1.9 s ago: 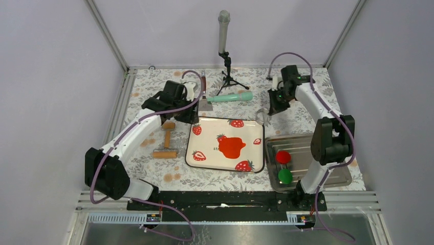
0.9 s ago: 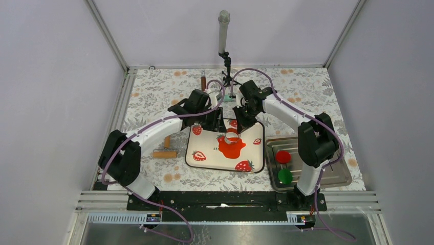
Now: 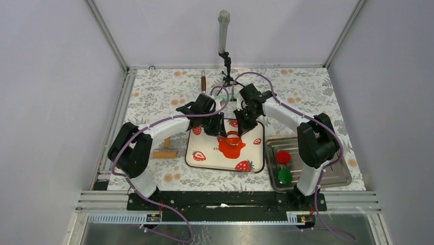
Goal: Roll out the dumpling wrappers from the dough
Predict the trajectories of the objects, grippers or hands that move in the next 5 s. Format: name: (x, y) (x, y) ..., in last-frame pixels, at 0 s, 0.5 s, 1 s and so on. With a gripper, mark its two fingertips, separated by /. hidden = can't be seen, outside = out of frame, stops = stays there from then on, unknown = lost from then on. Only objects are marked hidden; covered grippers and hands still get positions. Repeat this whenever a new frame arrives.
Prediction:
robot's left gripper: (224, 136)/(227, 137) (226, 137)/(227, 137) (225, 140)/(225, 140) (224, 142)/(224, 142) (224, 142)/(224, 142) (224, 144)/(224, 144) (224, 144)/(224, 144) (224, 142)/(225, 143) (216, 140)/(224, 141) (225, 147)/(229, 154) (230, 150)/(232, 156)
robot's right gripper: (239, 135)/(239, 135) (239, 135)/(239, 135) (238, 140)/(238, 140) (237, 141)/(237, 141) (237, 142)/(237, 142) (237, 144)/(237, 144) (237, 144)/(237, 144) (237, 144)/(237, 144) (236, 142)/(240, 141) (230, 132)/(234, 130) (233, 140)/(235, 137)

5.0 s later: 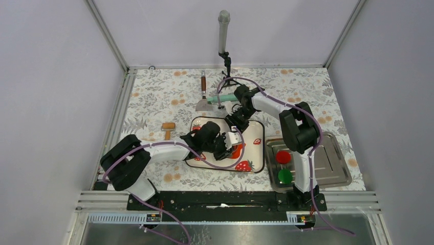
robot's left gripper: (231, 150)/(232, 155) (233, 152)/(233, 153) (233, 152)/(233, 153) (233, 152)/(233, 152) (232, 153)/(232, 153) (230, 151)/(230, 154) (221, 135)/(227, 140) (222, 144)/(228, 146) (226, 147)/(229, 148) stops
robot's right gripper: (233, 140)/(235, 137) (232, 140)/(232, 140) (233, 141)/(233, 141) (234, 141)/(234, 141) (236, 142)/(236, 142) (237, 143)/(237, 143) (239, 147)/(243, 144) (240, 151)/(245, 150) (239, 151)/(241, 151) stops

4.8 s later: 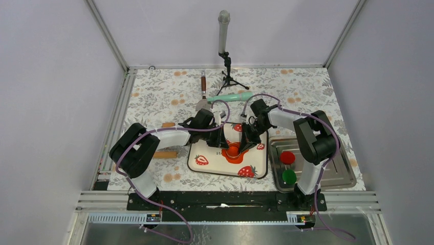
metal ring cutter: (233, 151) (233, 151) (233, 151) (232, 146) (224, 139) (210, 133) (203, 132) stops
robot's left gripper: (228, 148)/(228, 148) (228, 147)/(228, 147) (227, 147)/(228, 147) (227, 146)/(227, 146) (221, 137)/(221, 137) (201, 128)/(202, 128) (195, 125)/(202, 126) (195, 126)/(203, 128) (199, 140)/(207, 141) (204, 142)/(210, 143) (204, 144)/(210, 144)
robot's right gripper: (240, 152)/(240, 152) (240, 152)/(240, 152) (240, 151)/(240, 151) (240, 148)/(240, 148) (241, 137)/(244, 136) (250, 136)/(253, 134) (249, 137)/(253, 134) (246, 152)/(253, 140) (240, 157)/(250, 148) (237, 159)/(249, 151) (234, 160)/(245, 152)

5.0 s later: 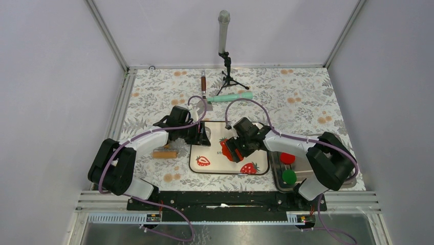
flattened red dough: (235, 150) (235, 150) (235, 150) (235, 149) (236, 145) (237, 143) (237, 143) (237, 143) (236, 143) (233, 142) (231, 141)
robot's left gripper: (204, 144)/(210, 144) (202, 142)/(208, 142) (200, 140)/(206, 139) (200, 140)/(206, 140) (200, 140)/(206, 140) (201, 141)/(207, 141) (201, 142)/(207, 141) (200, 143)/(206, 143) (196, 146)/(203, 145) stops
robot's right gripper: (234, 160)/(245, 152) (235, 158)/(244, 151) (237, 160)/(245, 151) (240, 158)/(243, 154) (247, 149)/(249, 147) (248, 145)/(250, 142) (241, 147)/(249, 138) (246, 147)/(247, 133) (245, 150)/(243, 136) (242, 143)/(243, 137) (243, 138)/(244, 133)

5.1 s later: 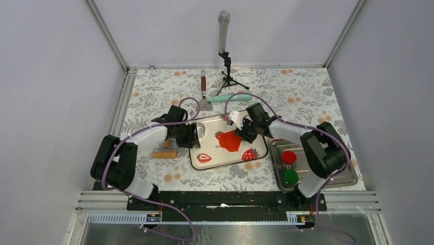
robot's left gripper: (192, 147)/(199, 146) (184, 143)/(192, 142) (185, 145)/(191, 145) (188, 145)/(191, 145) (188, 145)/(191, 145) (191, 143)/(194, 143) (193, 143)/(196, 143) stops
robot's right gripper: (242, 139)/(245, 132) (242, 148)/(243, 135) (239, 148)/(239, 134) (237, 145)/(236, 133) (236, 141)/(236, 135) (237, 133)/(238, 129) (239, 129)/(239, 126) (238, 127)/(239, 124) (236, 122)/(237, 120) (235, 122)/(237, 119) (229, 126)/(231, 123)

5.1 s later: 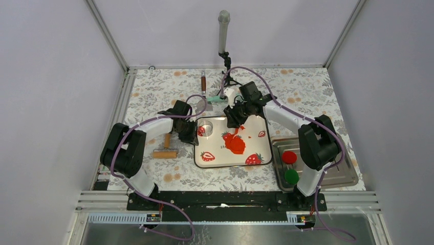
red dough scrap strip: (236, 131) (236, 132) (236, 131) (235, 134) (234, 136) (226, 143) (229, 146) (240, 136) (244, 130) (244, 123) (245, 121)
robot's right gripper: (228, 126)/(231, 122) (232, 129)/(245, 125) (230, 130)/(243, 128) (230, 133)/(237, 131) (232, 134)/(234, 133) (216, 144)/(217, 143) (227, 150)/(228, 149) (243, 134)/(244, 133) (241, 110)/(242, 109) (243, 101)/(245, 100) (246, 110)/(247, 109)

